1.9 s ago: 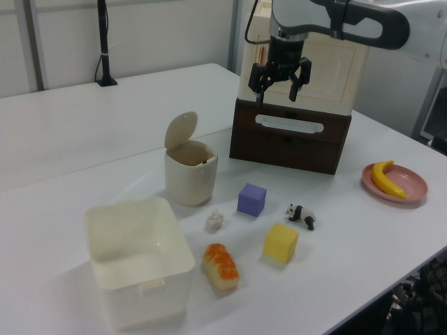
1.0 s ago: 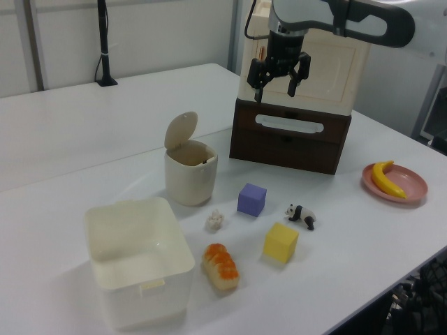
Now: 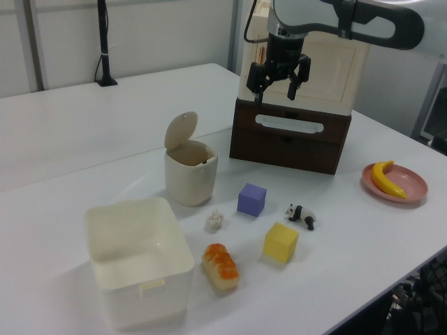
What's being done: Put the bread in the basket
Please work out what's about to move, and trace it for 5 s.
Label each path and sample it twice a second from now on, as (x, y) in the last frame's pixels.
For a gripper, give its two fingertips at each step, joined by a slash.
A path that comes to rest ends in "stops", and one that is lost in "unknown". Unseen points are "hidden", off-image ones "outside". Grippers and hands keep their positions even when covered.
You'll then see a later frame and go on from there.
black robot gripper: (258, 106)/(291, 99) (257, 109)/(290, 101) (256, 114)/(287, 106) (245, 148)/(274, 134) (233, 185)/(259, 164) (228, 202)/(247, 177) (218, 220)/(230, 192) (218, 231)/(224, 203) (220, 232)/(225, 204) (229, 249)/(232, 220) (235, 261)/(234, 234)

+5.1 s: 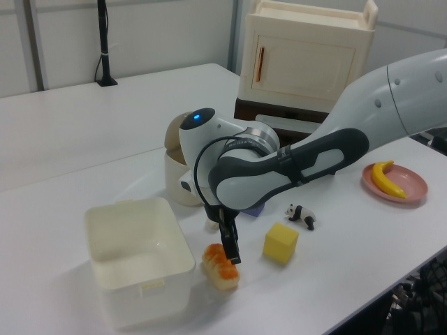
toy bread roll: (220, 267) (220, 267) (220, 267) (219, 267) (217, 269) (218, 269) (218, 269) (220, 268) (225, 265) (224, 264) (218, 227)
black robot gripper: (236, 262)/(234, 235) (237, 260)/(233, 234) (219, 258)/(244, 232) (214, 266)/(245, 243) (210, 275)/(240, 250) (210, 276)/(240, 250) (210, 275)/(240, 249) (214, 270)/(239, 249) (223, 261)/(230, 256) (223, 258)/(229, 253) (217, 221)/(223, 215)

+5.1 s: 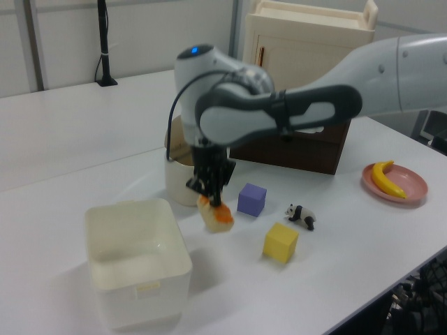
toy bread roll: (215, 213) (212, 176) (182, 203) (162, 212) (146, 261) (111, 279) (116, 278) stops
black robot gripper: (215, 206)/(221, 200) (214, 168)/(219, 164) (182, 194)/(187, 189) (163, 204)/(168, 197) (147, 208)/(157, 200) (141, 212)/(163, 189) (158, 178)/(184, 160) (262, 103)/(293, 99) (290, 104)/(322, 96) (277, 108)/(309, 99) (268, 110)/(299, 100)

